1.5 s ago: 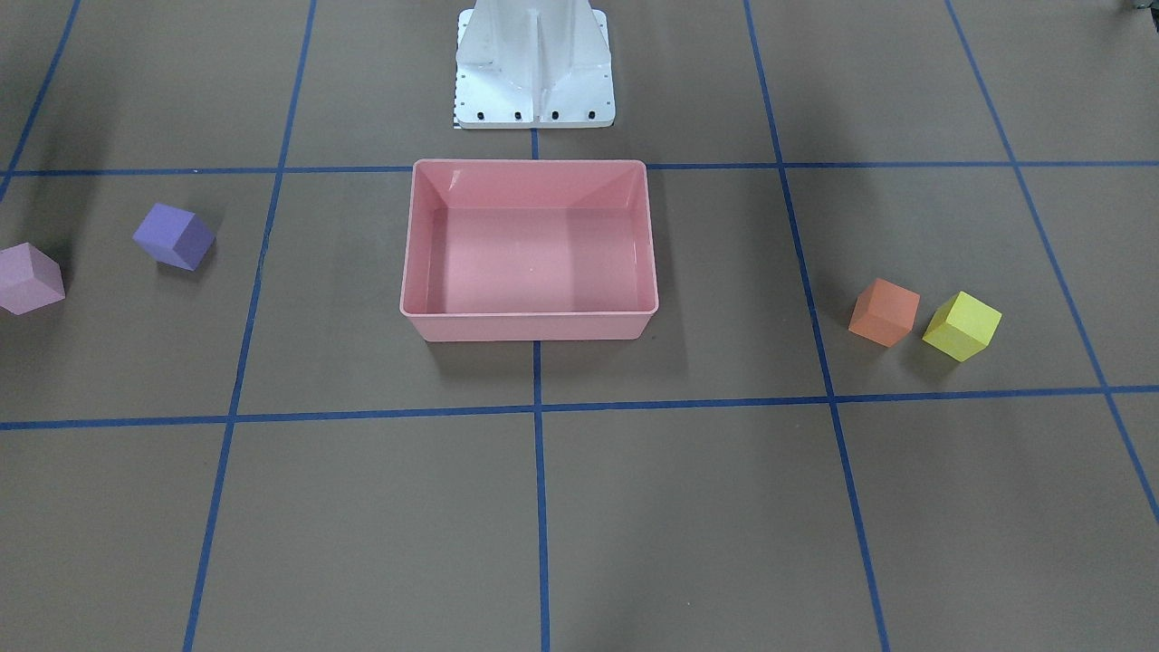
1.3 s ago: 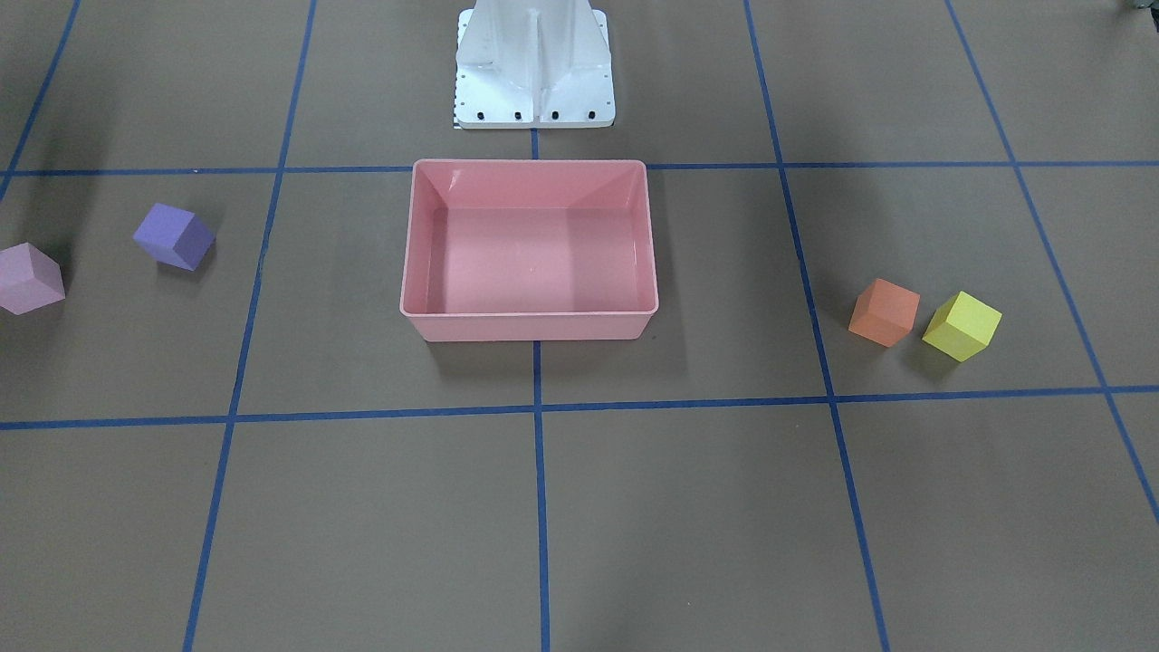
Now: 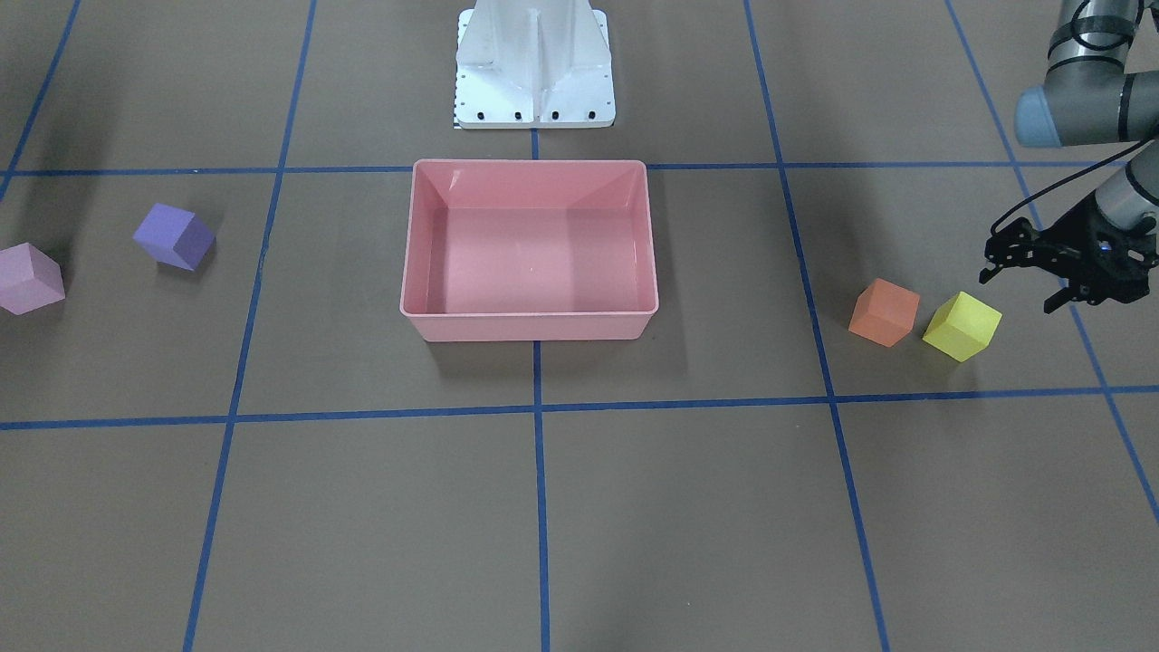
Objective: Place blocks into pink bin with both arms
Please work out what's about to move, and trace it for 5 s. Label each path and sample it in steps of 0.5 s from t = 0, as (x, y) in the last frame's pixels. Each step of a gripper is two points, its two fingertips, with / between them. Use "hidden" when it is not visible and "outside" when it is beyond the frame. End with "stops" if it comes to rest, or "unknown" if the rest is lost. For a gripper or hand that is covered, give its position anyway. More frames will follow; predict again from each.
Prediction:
yellow block: (962, 326) (962, 326) (962, 326) (955, 324) (941, 321) (927, 317) (845, 299) (664, 261) (562, 238) stops
robot's left gripper: (1044, 308)/(984, 280) (1012, 313)/(954, 286) (1004, 332)/(946, 305) (994, 336)/(941, 310) (980, 335)/(944, 316) (955, 319)/(915, 302) (727, 267)/(688, 256) (623, 235)/(578, 223) (626, 219)/(563, 203) (632, 209)/(570, 192) (633, 209)/(570, 191)
robot's right gripper: outside outside outside outside outside outside outside outside outside outside (22, 253)/outside

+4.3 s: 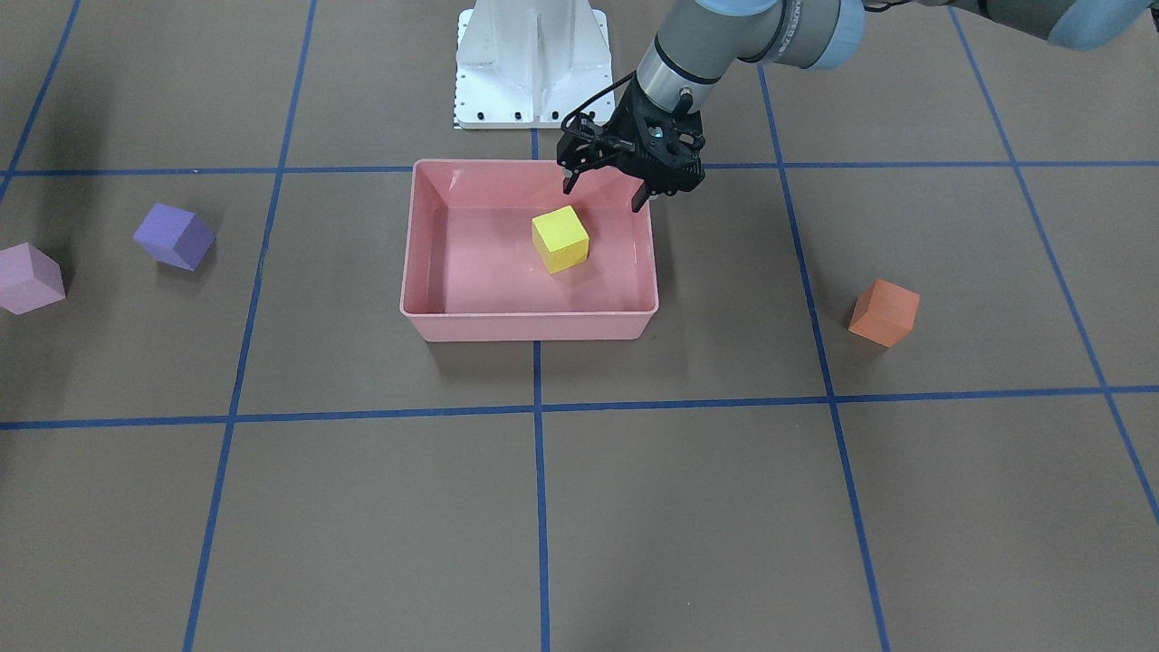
pink block: (27, 279) (27, 279) (27, 279) (27, 279) (29, 278) (45, 269) (62, 259) (100, 247) (181, 232) (294, 218) (370, 213)
robot's left gripper: (632, 210)/(569, 193) (633, 209)/(570, 191) (633, 209)/(571, 192) (633, 209)/(571, 191) (634, 209)/(571, 192) (643, 205)/(580, 187) (753, 207)/(684, 184) (853, 237)/(786, 210) (874, 257)/(810, 228) (896, 273)/(833, 243) (921, 290)/(858, 261)
robot's right gripper: outside (16, 247)/outside (23, 259)/outside (33, 262)/outside (50, 264)/outside (54, 268)/(4, 281) (82, 255)/(38, 266) (124, 239)/(85, 248) (206, 219)/(170, 226) (309, 210)/(270, 213) (443, 201)/(399, 197)

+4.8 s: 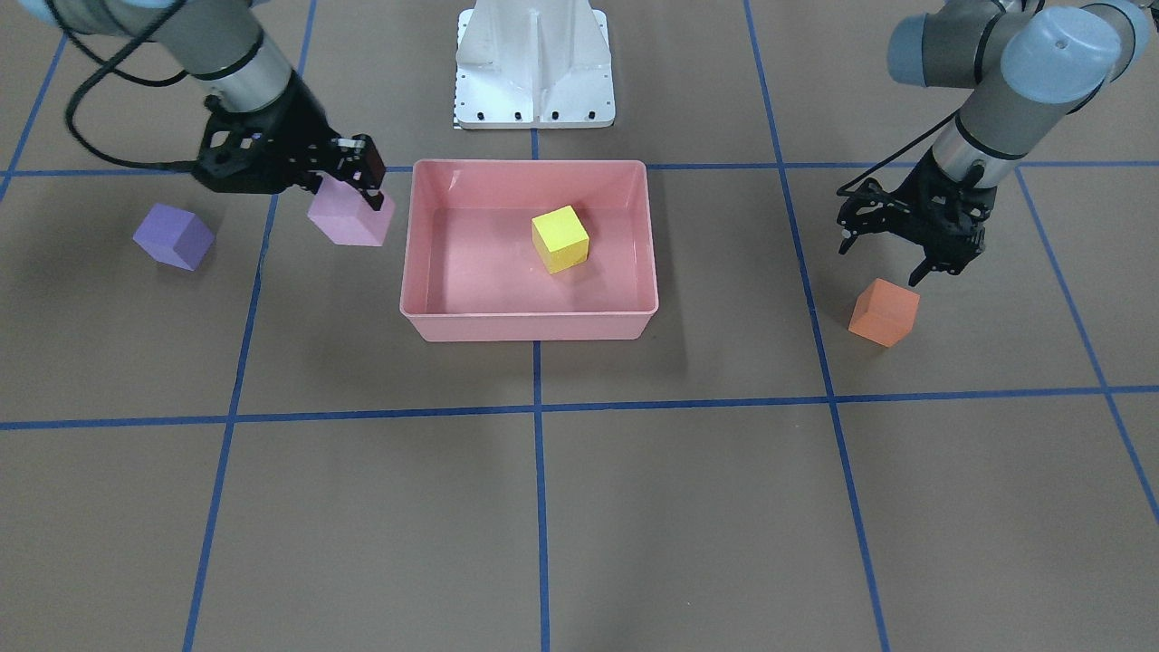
pink block: (351, 210) (390, 215) (429, 220) (460, 225) stops
orange block: (884, 312) (884, 312) (884, 312) (884, 312) (884, 312) (884, 312) (884, 312) (876, 306) (850, 287) (823, 269) (766, 249)
robot's left gripper: (909, 281)/(845, 252) (930, 303)/(867, 273) (938, 319)/(877, 288) (947, 329)/(885, 302) (942, 335)/(880, 311) (928, 327)/(868, 302) (917, 326)/(859, 302) (917, 333)/(860, 312) (892, 324)/(852, 307) (842, 281)/(799, 263) (703, 233)/(659, 218)
robot's right gripper: (382, 207)/(339, 206) (486, 208)/(443, 200) (507, 212)/(442, 200) (470, 217)/(402, 208) (457, 219)/(388, 210) (454, 221)/(386, 212) (443, 225)/(374, 218) (382, 239)/(307, 238) (262, 255)/(180, 261) (185, 267)/(106, 278) (164, 271)/(89, 280)

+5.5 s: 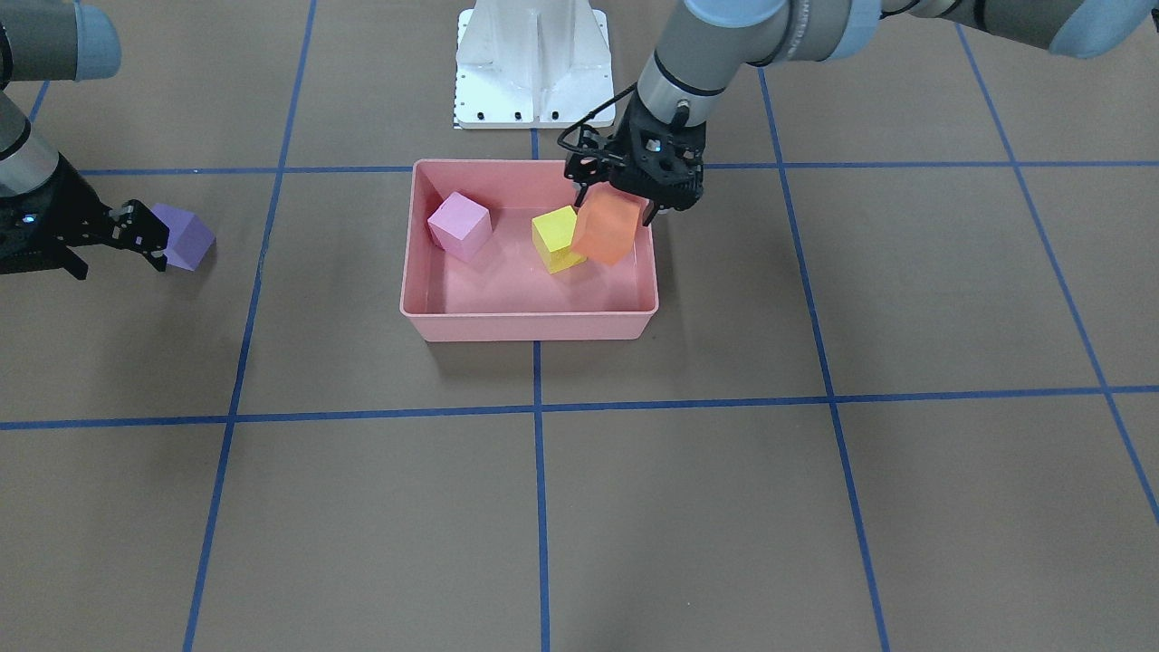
orange block: (607, 226) (607, 245) (607, 263) (607, 281) stops
purple block: (174, 237) (174, 237) (174, 237) (174, 237) (174, 237) (179, 238) (200, 243) (221, 248) (297, 264) (373, 280) (449, 296)
robot's left gripper: (624, 219)/(557, 203) (603, 214)/(536, 200) (603, 213)/(536, 200) (603, 212)/(536, 199) (604, 213)/(537, 200) (604, 216)/(538, 203) (623, 217)/(556, 201) (748, 228)/(682, 203) (888, 242)/(822, 209) (954, 254)/(886, 219) (963, 257)/(895, 222)
robot's right gripper: (167, 267)/(94, 271) (197, 249)/(136, 243) (192, 236)/(133, 223) (208, 235)/(152, 220) (210, 234)/(154, 220) (209, 240)/(154, 226) (206, 244)/(168, 234) (245, 249)/(208, 243) (358, 229)/(318, 229) (461, 202)/(414, 201) (448, 205)/(379, 196)

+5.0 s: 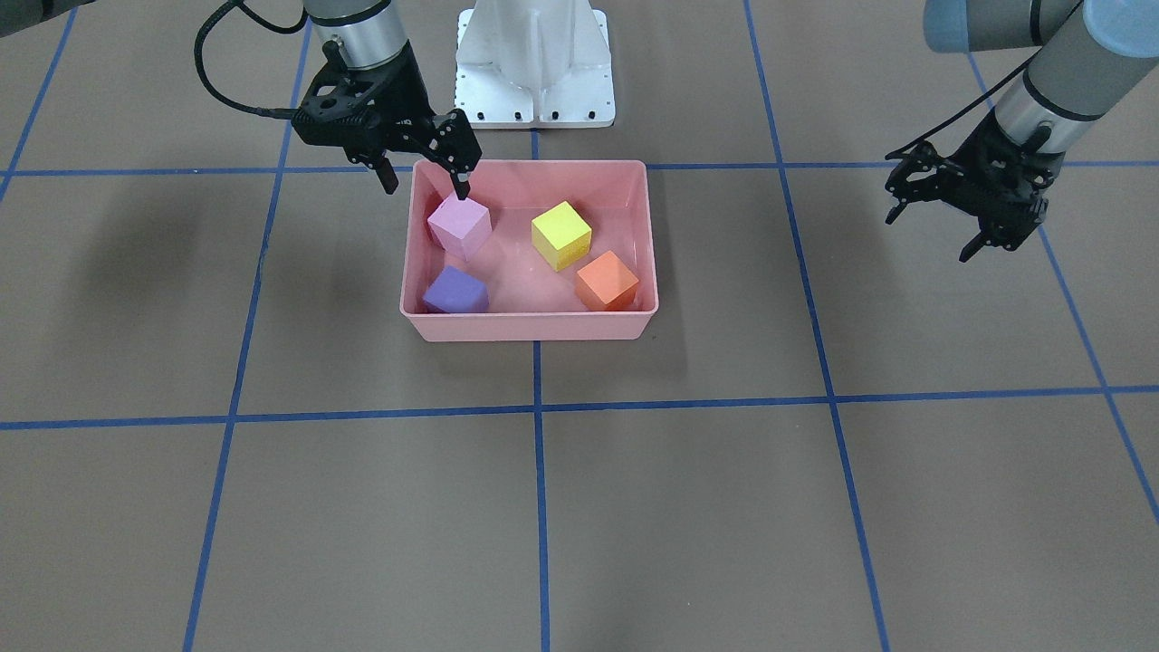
robot's left gripper: (965, 257)/(897, 223) (1068, 256)/(992, 233) outside/(1123, 235) outside outside stops
robot's right gripper: (443, 206)/(373, 198) (327, 237)/(246, 231) (67, 265)/outside outside outside outside outside stops

